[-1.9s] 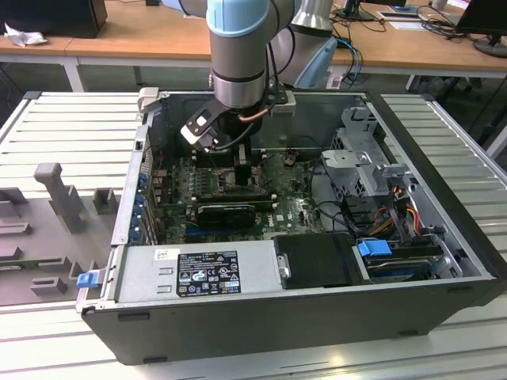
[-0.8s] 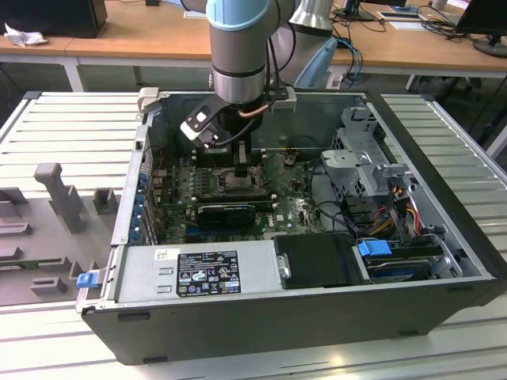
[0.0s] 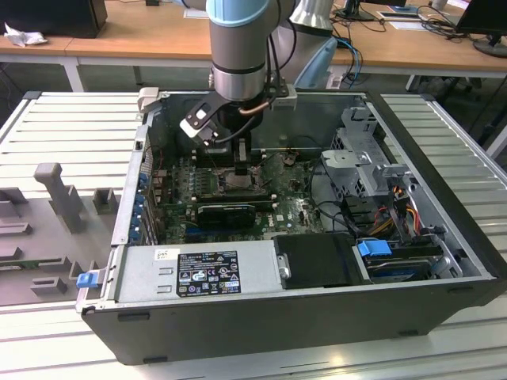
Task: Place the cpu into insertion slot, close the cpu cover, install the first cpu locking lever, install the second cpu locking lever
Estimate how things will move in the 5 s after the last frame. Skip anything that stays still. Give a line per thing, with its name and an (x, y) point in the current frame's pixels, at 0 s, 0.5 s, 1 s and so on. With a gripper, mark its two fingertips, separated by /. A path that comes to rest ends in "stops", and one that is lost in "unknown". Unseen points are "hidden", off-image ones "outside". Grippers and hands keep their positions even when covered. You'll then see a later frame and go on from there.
gripper: (241, 175)/(241, 175) (241, 173)/(241, 173) (243, 173)/(243, 173) (243, 173)/(243, 173) (243, 171)/(243, 171) (244, 169)/(244, 169) (245, 160)/(245, 160) (250, 160)/(250, 160) (254, 160)/(254, 160) (254, 158)/(254, 158) (256, 155)/(256, 155)

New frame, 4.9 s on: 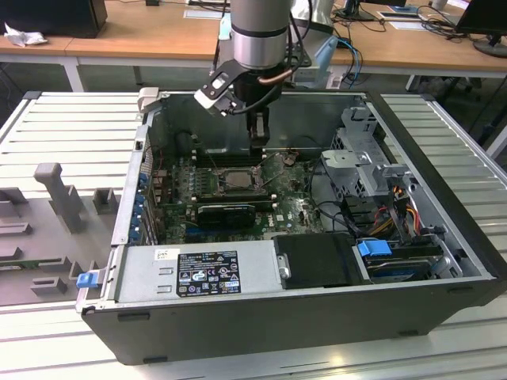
gripper: (256, 156)/(256, 156) (256, 152)/(256, 151) (258, 147)/(258, 147) (261, 144)/(261, 143) (263, 140)/(263, 139) (264, 136)/(264, 135) (270, 135)/(270, 134) (273, 139)/(273, 139) (276, 143)/(276, 143) (278, 147)/(278, 147) (285, 153)/(285, 153)

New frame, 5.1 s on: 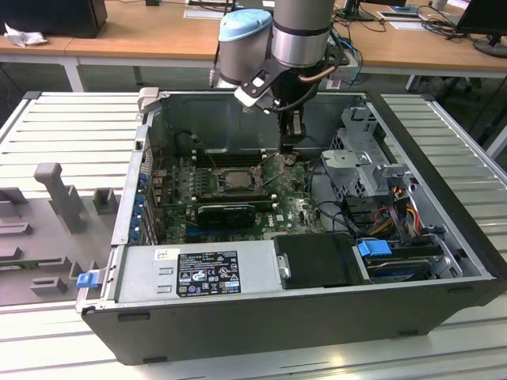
metal CPU socket cover: (271, 169) (271, 169) (271, 169) (270, 169) (269, 168) (267, 168) (265, 168) (263, 167) stops
gripper: (286, 154)/(286, 153) (291, 157)/(291, 157) (293, 163)/(293, 163) (290, 165)/(290, 165) (287, 166)/(287, 165) (284, 166)/(284, 165) (281, 166)/(281, 165) (280, 166)/(280, 165) (279, 166)/(279, 165) (275, 166)/(275, 166) (272, 166)/(272, 166)

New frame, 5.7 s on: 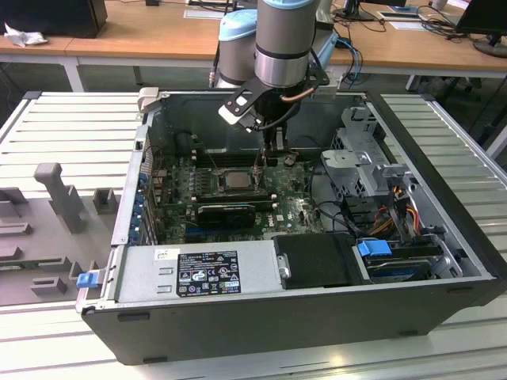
metal CPU socket cover: (257, 167) (257, 167) (253, 168) (247, 172) (238, 179) stops
gripper: (271, 166)/(271, 166) (270, 166)/(270, 166) (267, 166)/(267, 166) (260, 166)/(260, 166) (258, 170)/(258, 170) (251, 172)/(250, 172) (243, 173)/(243, 173) (239, 173)/(239, 173) (237, 173)/(237, 172) (238, 162)/(238, 162) (239, 151)/(239, 150)

